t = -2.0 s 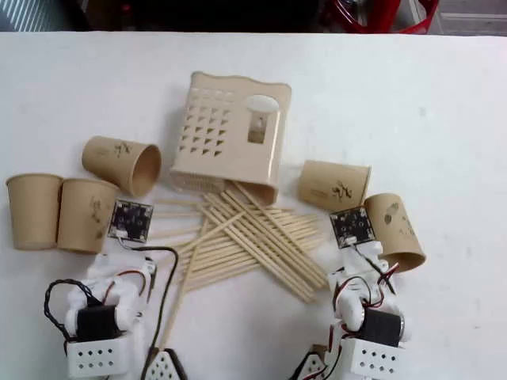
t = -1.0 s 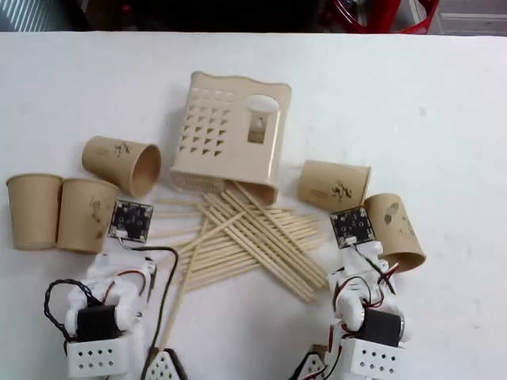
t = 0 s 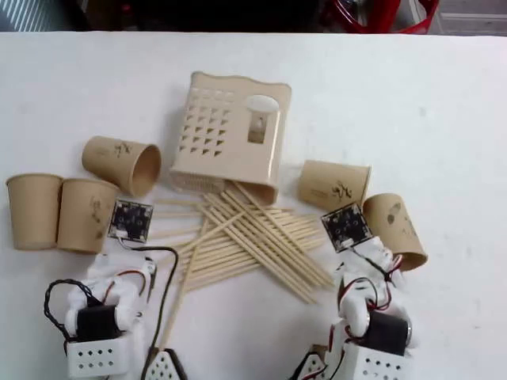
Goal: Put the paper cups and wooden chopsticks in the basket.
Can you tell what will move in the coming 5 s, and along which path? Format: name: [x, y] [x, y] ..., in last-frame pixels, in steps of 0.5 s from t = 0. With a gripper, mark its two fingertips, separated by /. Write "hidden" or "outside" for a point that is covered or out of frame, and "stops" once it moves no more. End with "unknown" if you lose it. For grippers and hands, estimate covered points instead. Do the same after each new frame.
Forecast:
beige plastic basket: [231, 136] [231, 136] [231, 136] [231, 136] [231, 136] [231, 136] [231, 136] [231, 136] [233, 136] [242, 137] [253, 134]
right gripper: [342, 270]/[352, 266] [356, 250]/[367, 247] [286, 168]/[297, 163] [249, 130]/[259, 125] [252, 127]/[262, 123] [256, 129]/[266, 125] [284, 159]/[302, 154] [286, 152]/[330, 143] [253, 142]/[293, 133] [265, 137]/[303, 130] [275, 127]/[311, 120]

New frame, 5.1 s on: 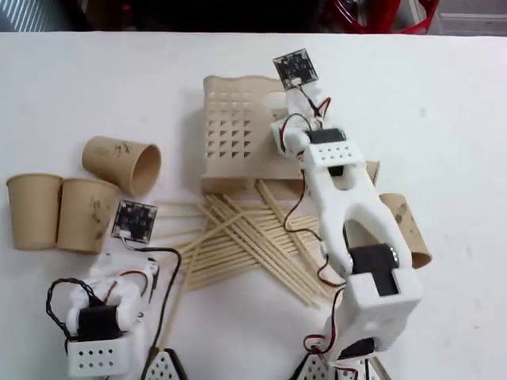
beige plastic basket: [255, 133] [255, 133] [250, 130] [253, 77] [250, 89] [244, 98] [242, 107] [239, 110] [235, 116] [232, 123] [231, 131]
brown paper cup: [342, 183] [348, 172] [351, 166] [352, 165] [352, 165] [352, 165] [351, 164] [346, 159] [336, 157] [325, 154] [319, 153]
left gripper: [131, 259]/[140, 261] [131, 259]/[140, 261] [131, 252]/[140, 255] [130, 217]/[142, 222] [141, 177]/[176, 192] [164, 145]/[234, 175] [162, 136]/[216, 154] [158, 138]/[210, 155] [148, 141]/[202, 156] [139, 144]/[193, 156] [133, 147]/[189, 158]
right gripper: [277, 125]/[312, 117] [277, 117]/[308, 109] [280, 97]/[304, 93] [300, 51]/[323, 53] [302, 56]/[325, 59] [294, 67]/[318, 67] [290, 90]/[313, 78] [284, 108]/[308, 89] [279, 115]/[303, 101] [275, 122]/[298, 113] [272, 135]/[296, 127]

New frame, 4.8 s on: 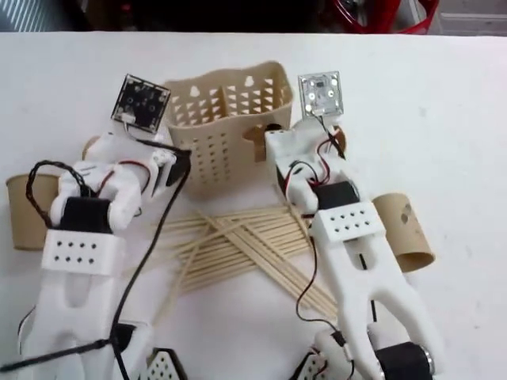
beige plastic basket: [230, 127] [233, 139] [249, 156] [244, 154] [238, 148] [236, 145] [236, 141] [230, 146] [221, 136] [223, 149] [218, 150]
brown paper cup: [318, 152] [319, 153] [328, 155] [323, 150] [321, 149] [320, 152] [319, 152] [315, 151] stops
left gripper: [133, 146]/[189, 157] [133, 150]/[189, 161] [133, 150]/[189, 161] [113, 131]/[181, 141] [118, 112]/[180, 120] [150, 103]/[188, 108] [171, 98]/[189, 100] [168, 99]/[182, 102] [149, 95]/[164, 95] [157, 111]/[171, 113] [152, 119]/[167, 120]
right gripper: [272, 126]/[295, 120] [274, 148]/[297, 137] [288, 168]/[309, 157] [279, 174]/[308, 161] [277, 175]/[308, 162] [277, 177]/[309, 164] [297, 180]/[336, 170] [325, 195]/[366, 185] [351, 204]/[390, 196] [362, 212]/[399, 204] [364, 215]/[401, 207]

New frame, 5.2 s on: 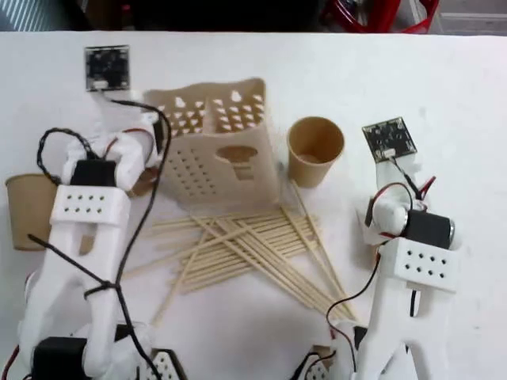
beige plastic basket: [213, 146] [215, 146] [224, 154] [226, 157] [224, 157] [227, 153] [227, 140] [221, 141] stops
left gripper: [145, 119]/[160, 117] [148, 120]/[163, 117] [131, 120]/[174, 111] [129, 102]/[173, 99] [143, 95]/[185, 101] [161, 89]/[192, 101] [174, 89]/[189, 93] [154, 84]/[184, 88] [127, 80]/[171, 85] [93, 97]/[147, 103] [120, 160]/[161, 172]
right gripper: [364, 215]/[401, 207] [364, 215]/[401, 207] [364, 216]/[401, 208] [364, 218]/[400, 209] [364, 218]/[400, 209] [362, 220]/[398, 208] [362, 220]/[398, 208] [362, 222]/[397, 210] [372, 222]/[409, 208] [410, 222]/[459, 203] [394, 250]/[458, 226]

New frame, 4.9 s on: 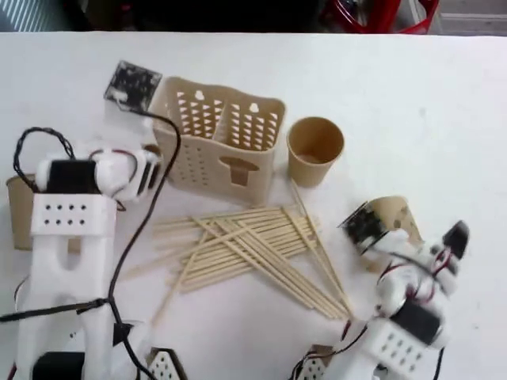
brown paper cup: [391, 235] [391, 240] [391, 230] [390, 230] [381, 235] [366, 243] [334, 193] [258, 97] [243, 89] [254, 87] [250, 106]
left gripper: [119, 157]/[160, 169] [125, 173]/[164, 185] [125, 173]/[164, 185] [134, 179]/[172, 193] [136, 183]/[174, 197] [132, 182]/[170, 195] [108, 185]/[145, 187] [73, 194]/[109, 178] stops
right gripper: [396, 247]/[463, 223] [384, 261]/[439, 237] [387, 261]/[447, 243] [382, 259]/[427, 241] [378, 251]/[404, 236] [379, 248]/[399, 238] [356, 191]/[373, 184] [295, 88]/[311, 83] [272, 75]/[287, 69] [282, 81]/[296, 75] [273, 89]/[298, 81]

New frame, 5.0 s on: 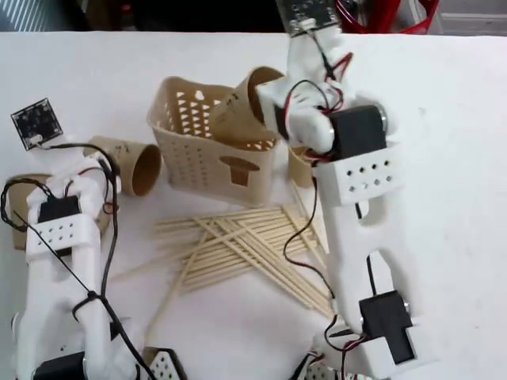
brown paper cup: [250, 106] [253, 106] [254, 106] [255, 106] [254, 108] [254, 108] [252, 114] [250, 120] [247, 127] stops
right gripper: [273, 89]/[298, 81] [231, 97]/[269, 79] [213, 91]/[262, 73] [203, 91]/[257, 72] [223, 108]/[278, 87] [226, 123]/[271, 103] [230, 127]/[273, 107] [236, 130]/[280, 109] [242, 133]/[287, 111] [324, 135]/[367, 129] [323, 138]/[358, 133]

